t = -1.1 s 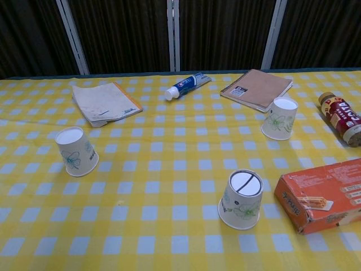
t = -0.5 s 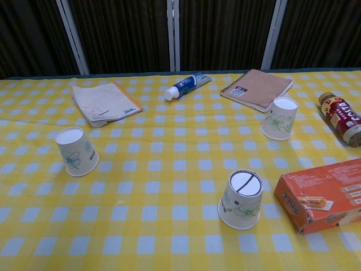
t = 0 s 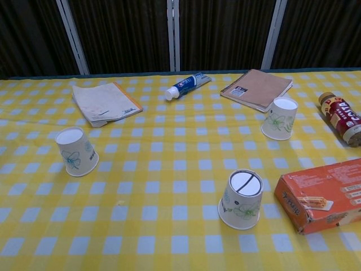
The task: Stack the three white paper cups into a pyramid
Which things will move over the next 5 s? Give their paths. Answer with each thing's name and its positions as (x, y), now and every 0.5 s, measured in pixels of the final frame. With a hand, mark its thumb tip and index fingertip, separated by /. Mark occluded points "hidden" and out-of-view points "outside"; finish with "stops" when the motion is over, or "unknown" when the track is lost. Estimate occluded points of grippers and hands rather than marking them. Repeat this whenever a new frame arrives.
white paper cup with blue flower: (77, 152) (77, 152) (76, 152) (85, 149) (115, 147) (167, 175) (184, 188) (194, 196) (199, 199) stops
left robot hand: outside (18, 141)/(50, 105) (49, 148)/(77, 121) (70, 148)/(92, 130) (100, 147)/(123, 128) (152, 175)/(177, 157) (169, 190)/(196, 171) (180, 198)/(207, 178) (173, 196)/(207, 160) (137, 182)/(177, 122) (47, 151)/(72, 81)

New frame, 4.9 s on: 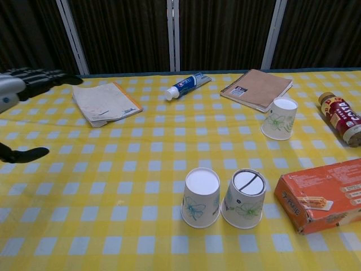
white paper cup with green flower: (280, 119) (280, 119) (280, 119) (280, 119) (279, 119) (268, 115) (244, 108) (230, 122) (234, 153) (232, 162) (228, 167)
right robot hand: outside (353, 116)/(331, 66) (311, 109)/(293, 77) (296, 113)/(280, 91) (290, 114)/(276, 94) (278, 112)/(265, 93) (256, 103)/(241, 83) (248, 117)/(224, 92) (255, 149)/(224, 121) (253, 159)/(220, 130) (246, 168)/(214, 137)

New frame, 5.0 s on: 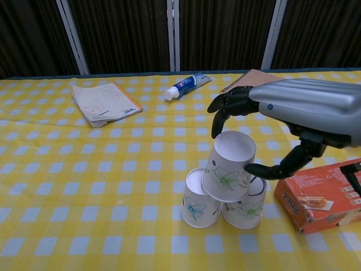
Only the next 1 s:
right robot hand: (246, 168)/(214, 137) (269, 149)/(222, 92) outside

